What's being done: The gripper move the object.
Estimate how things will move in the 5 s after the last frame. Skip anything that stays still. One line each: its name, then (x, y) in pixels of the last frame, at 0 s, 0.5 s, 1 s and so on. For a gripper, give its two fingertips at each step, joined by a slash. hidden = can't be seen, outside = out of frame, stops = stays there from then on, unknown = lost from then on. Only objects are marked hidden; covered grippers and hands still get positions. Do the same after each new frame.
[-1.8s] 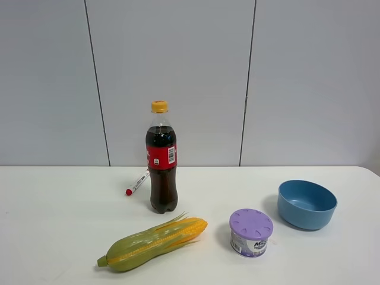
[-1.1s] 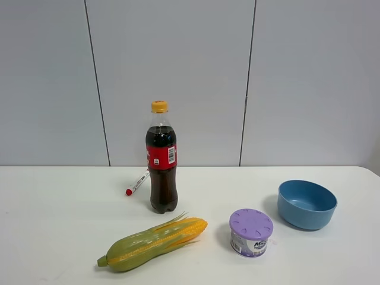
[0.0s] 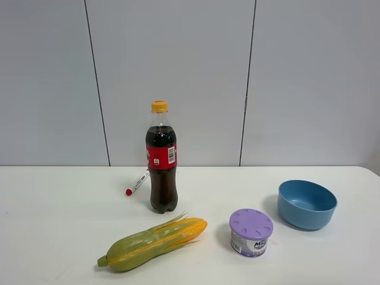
black robot gripper: outside outside (214, 129)/(222, 121) (168, 155)/(176, 146) (161, 159)/(170, 150) (154, 164)/(165, 154) (148, 163)/(163, 154) (137, 162)/(161, 151) (132, 158)/(158, 149) (129, 161)/(156, 151) (129, 167)/(150, 152)

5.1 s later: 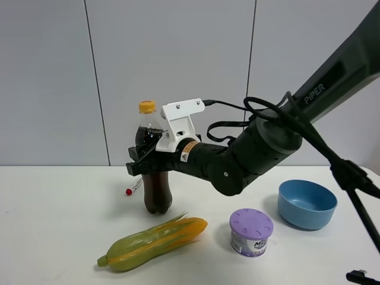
cola bottle with yellow cap: (153, 159) (166, 100) (211, 41) (305, 19) (338, 84) (360, 125) (372, 156) (366, 171) (352, 177) (339, 184) (338, 193)
black robot gripper: (129, 167)/(148, 152) (138, 104)/(157, 91) (153, 42)/(177, 34) outside (312, 92)/(338, 80) (324, 111)/(354, 103) (337, 138)/(368, 134) (331, 152)/(362, 148) (318, 161)/(350, 157) (306, 170)/(337, 165) (304, 179)/(335, 174)

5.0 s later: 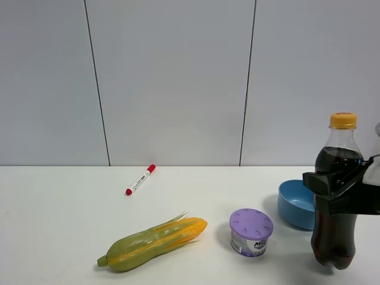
cola bottle with yellow cap: (338, 194) (340, 200) (342, 206) stops
black robot gripper: (304, 179)/(335, 175) (302, 189)/(337, 183) (301, 199)/(338, 191) (300, 197)/(344, 189) (307, 167)/(353, 160) (315, 143)/(362, 138) (327, 97)/(372, 95) (330, 39)/(374, 37) outside outside outside

